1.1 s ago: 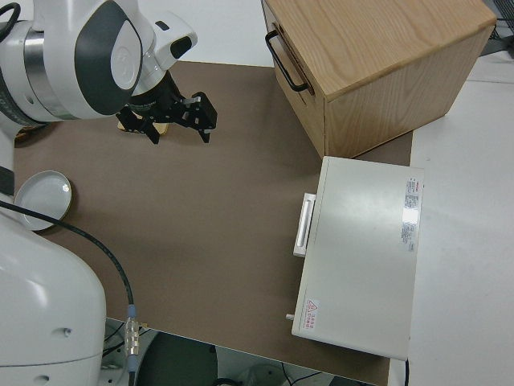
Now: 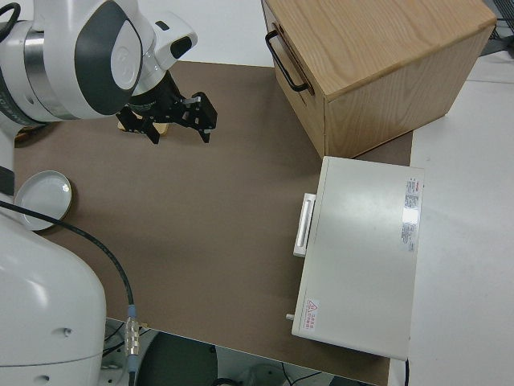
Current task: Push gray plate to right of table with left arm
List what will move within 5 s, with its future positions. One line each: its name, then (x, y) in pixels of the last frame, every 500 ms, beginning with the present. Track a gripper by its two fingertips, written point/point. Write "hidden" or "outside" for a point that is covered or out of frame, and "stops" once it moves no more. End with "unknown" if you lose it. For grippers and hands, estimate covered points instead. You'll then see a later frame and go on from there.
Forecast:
gray plate: (43, 200) (43, 200) (43, 200) (43, 200) (43, 200) (43, 200) (43, 200) (44, 199) (45, 198) (53, 199) (74, 201)
left gripper: outside outside outside outside (30, 200)/(5, 208) (27, 201)/(11, 206) (25, 201)/(18, 203) (25, 201)/(19, 203) (26, 200)/(21, 202) (33, 202)/(29, 203) (53, 206)/(49, 207)

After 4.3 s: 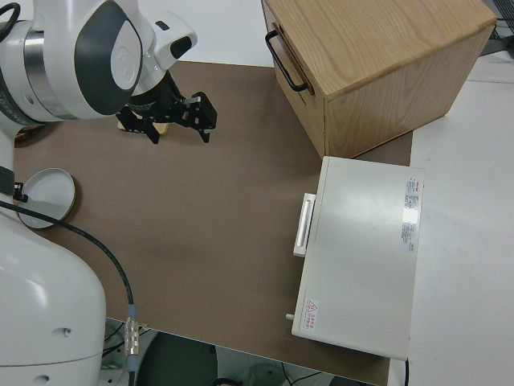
gray plate: (46, 198) (67, 200) (88, 202) (107, 204) (124, 207) (140, 210) (148, 211) stops
left gripper: (27, 200)/(22, 202) (46, 204)/(42, 206) (66, 209)/(62, 210) (84, 213)/(78, 215) (102, 216)/(89, 220) (119, 219)/(100, 226) (114, 209)/(88, 217) (89, 189)/(56, 196) outside outside outside

